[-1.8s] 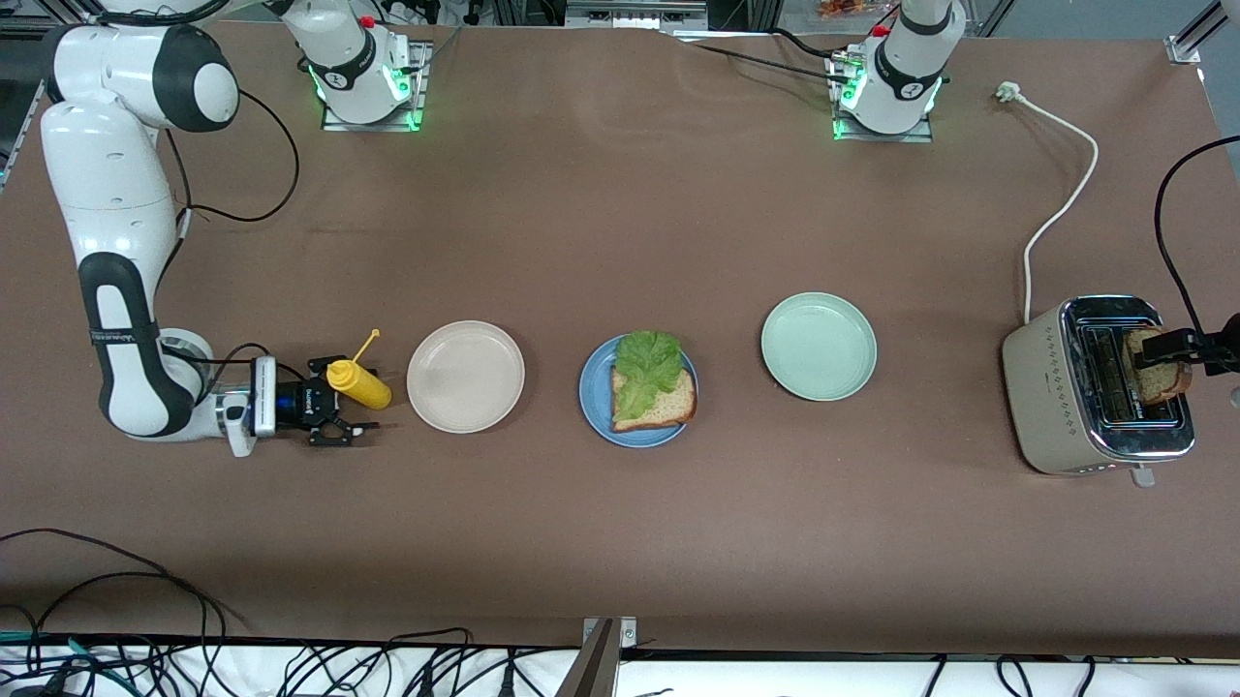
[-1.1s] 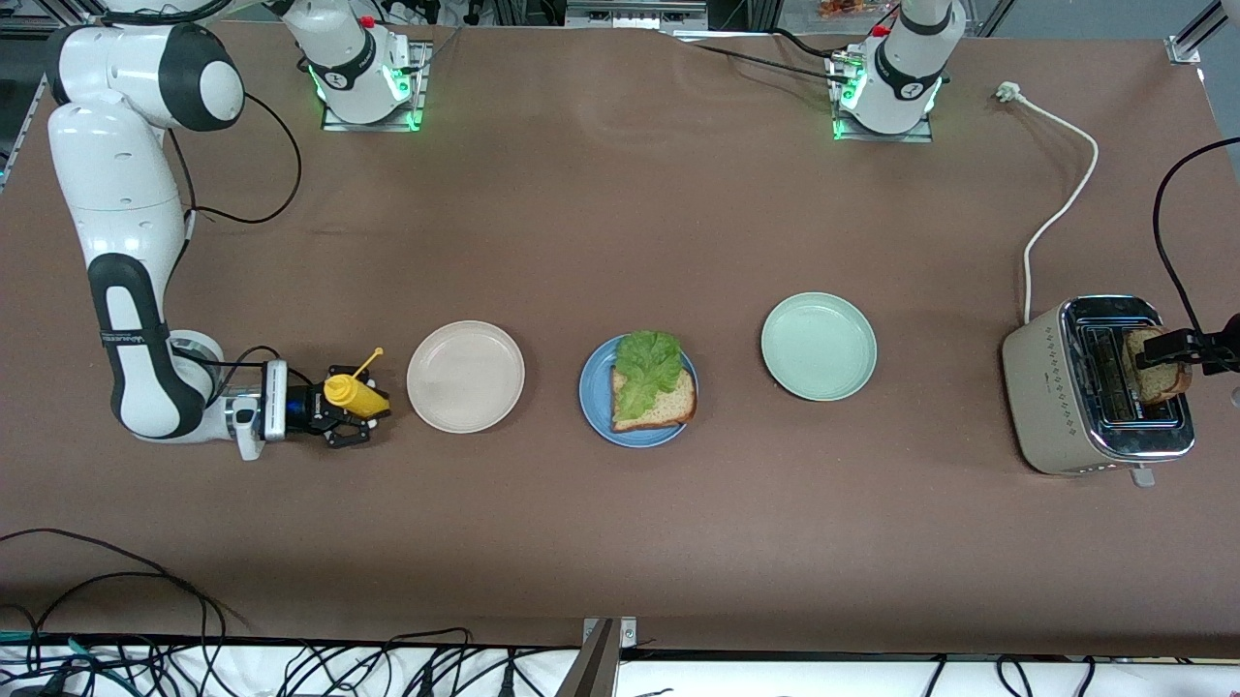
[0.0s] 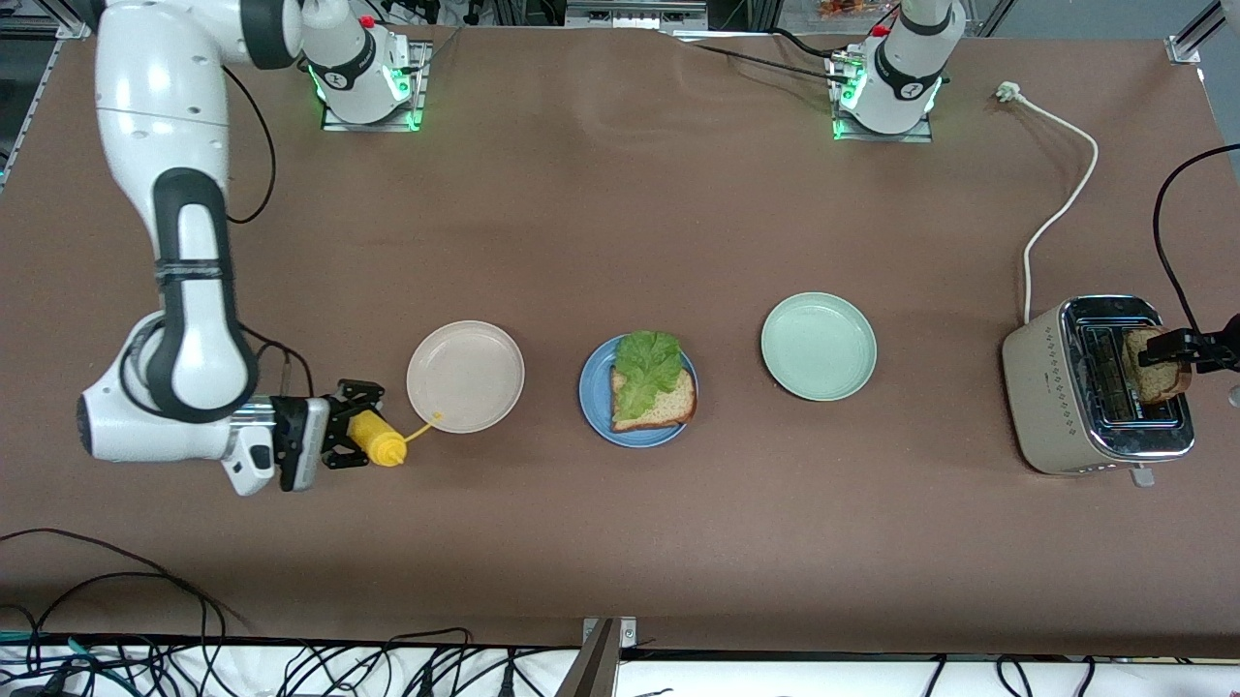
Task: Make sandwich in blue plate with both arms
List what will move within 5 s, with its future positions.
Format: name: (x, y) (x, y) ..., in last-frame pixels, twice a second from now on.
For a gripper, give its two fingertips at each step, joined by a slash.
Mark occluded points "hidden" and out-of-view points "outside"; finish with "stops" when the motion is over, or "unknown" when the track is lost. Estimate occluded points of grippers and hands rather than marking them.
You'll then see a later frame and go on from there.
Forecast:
yellow mustard bottle: (376, 438) (441, 438) (507, 416) (550, 382) (561, 363) (563, 358) (550, 366) (528, 377) (456, 388) (386, 382) (315, 375)
slice of brown bread: (1155, 366) (1155, 366) (1151, 366) (1151, 366) (1151, 366) (1152, 367) (1159, 374) (1162, 372) (1177, 363) (1145, 358) (1108, 354)
robot's left gripper: (1144, 360)/(1197, 366) (1150, 360)/(1189, 365) (1166, 362)/(1173, 363) (1166, 362)/(1173, 363) (1167, 362)/(1173, 363) (1170, 363)/(1175, 364) (1179, 367)/(1185, 368) (1187, 367)/(1193, 368) (1212, 349)/(1218, 350) (1226, 334)/(1232, 336) (1163, 336)/(1169, 338)
robot's right gripper: (394, 425)/(395, 423) (439, 415)/(440, 413) (478, 391)/(480, 388) (509, 368)/(511, 366) (519, 359)/(520, 357) (519, 353)/(521, 352) (505, 362)/(506, 360) (481, 360)/(483, 358) (438, 371)/(440, 368) (384, 366)/(384, 363) (336, 363)/(336, 360)

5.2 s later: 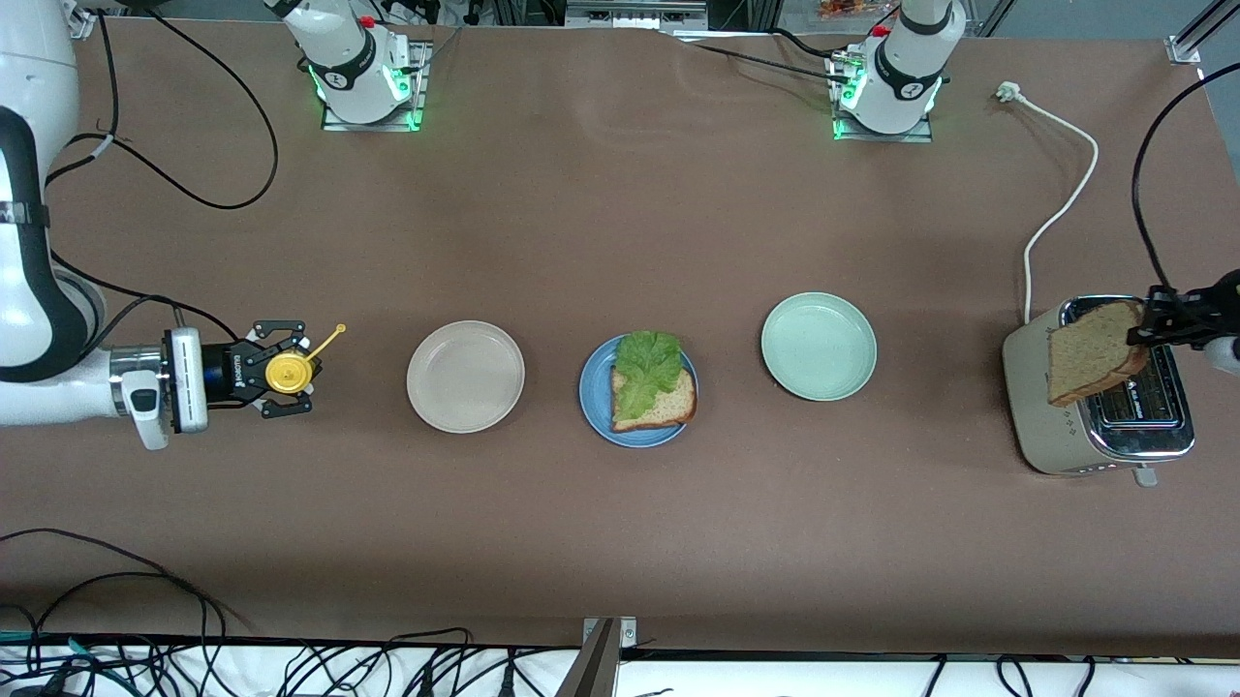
yellow mustard bottle: (289, 372) (301, 377) (324, 385) (333, 386) stops
slice of brown bread: (1095, 352) (1014, 347) (912, 334) (829, 337) (748, 341) (693, 348) (654, 357) (621, 365) (625, 371) (629, 378) (632, 382)
robot's left gripper: (1130, 338)/(1136, 340) (1047, 335)/(1052, 337) (937, 324)/(943, 326) (838, 320)/(843, 322) (770, 331)/(774, 332) (699, 344)/(704, 345) (653, 346)/(657, 346) (638, 361)/(642, 361) (649, 370)/(652, 371) (656, 375)/(661, 377) (649, 377)/(687, 387)
robot's right gripper: (337, 365)/(337, 361) (352, 372)/(352, 369) (373, 387)/(373, 384) (391, 387)/(391, 384) (389, 393)/(389, 390) (388, 396)/(388, 391) (384, 403)/(384, 385) (373, 421)/(371, 372) (343, 425)/(341, 376) (298, 425)/(294, 372) (240, 417)/(241, 359)

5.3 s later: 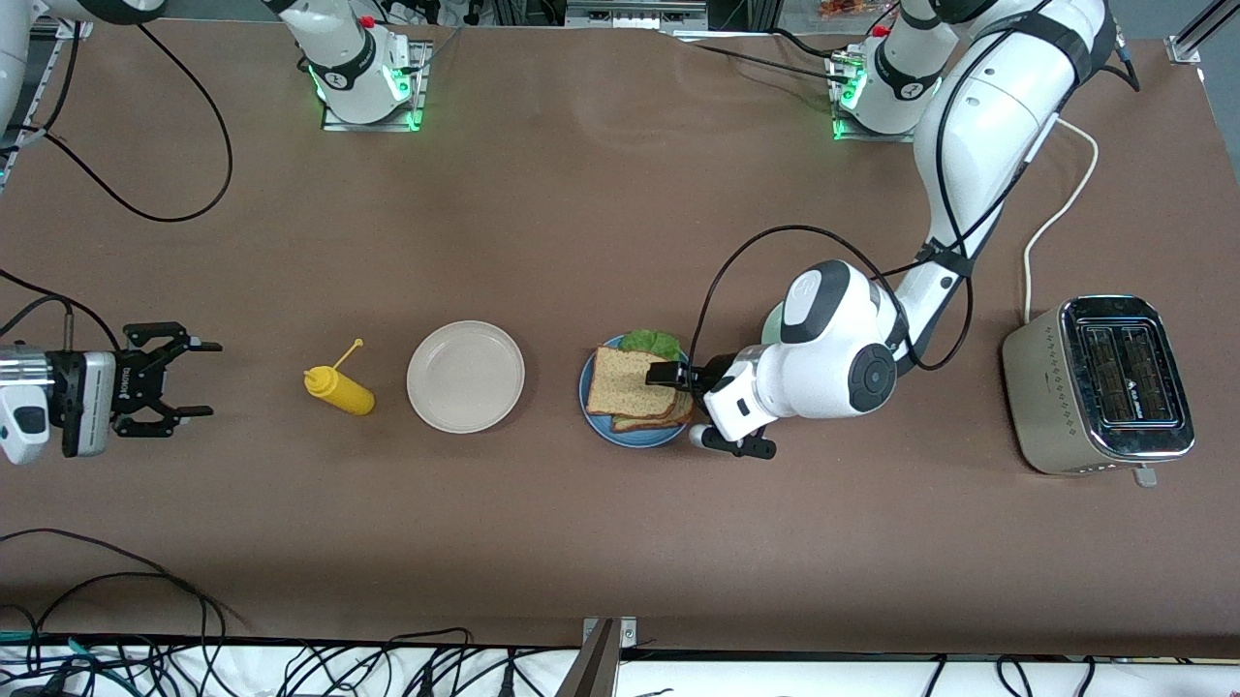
robot's left gripper: (650, 376)/(696, 388) (689, 362)/(738, 379) (756, 345)/(814, 362) (839, 319)/(906, 332) (901, 287)/(975, 292) (946, 267)/(1023, 268) (987, 234)/(1067, 235) (995, 213)/(1074, 214) (1006, 216)/(1084, 217) (1008, 219)/(1086, 220) (1016, 231)/(1097, 232)
robot's right gripper: (212, 407)/(220, 349) (167, 380)/(206, 334) (162, 337)/(224, 311) (132, 302)/(202, 286) (110, 269)/(183, 257) (88, 234)/(166, 224) (65, 209)/(148, 203) (60, 206)/(145, 202) (71, 200)/(160, 203) (93, 191)/(180, 198) (74, 190)/(161, 200)

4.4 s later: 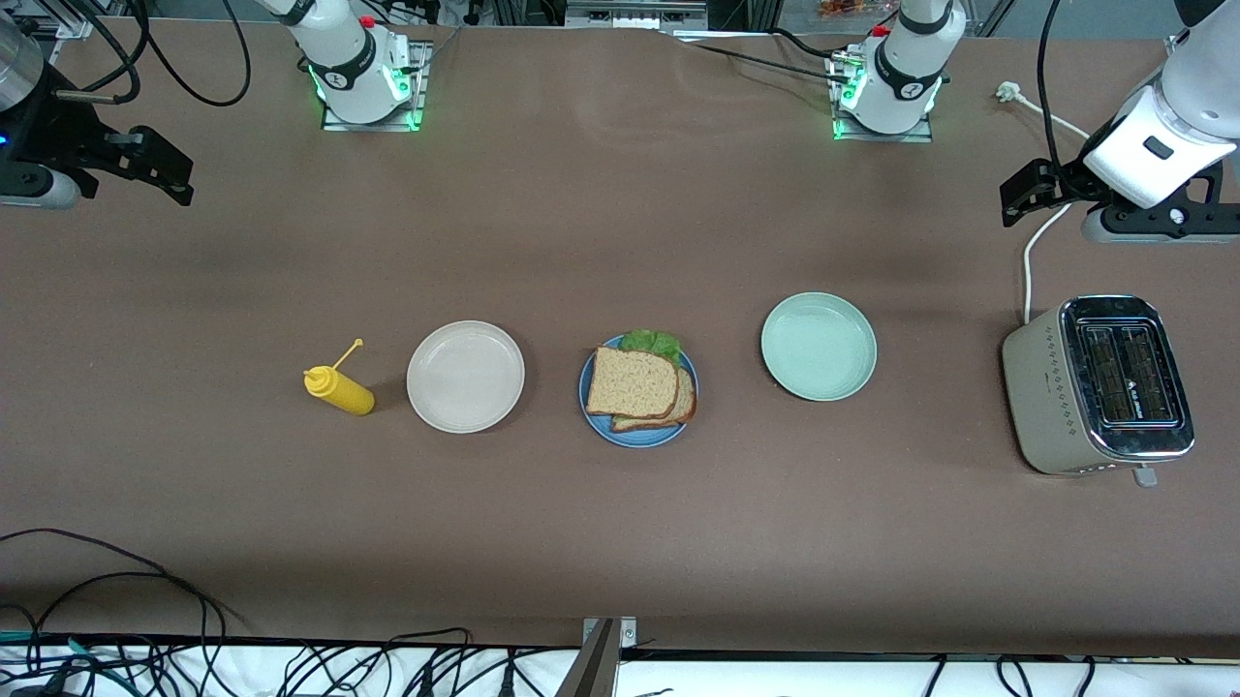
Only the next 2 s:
robot's left gripper: (1007, 218)/(1086, 219) (1013, 225)/(1092, 227) (1022, 242)/(1100, 243) stops

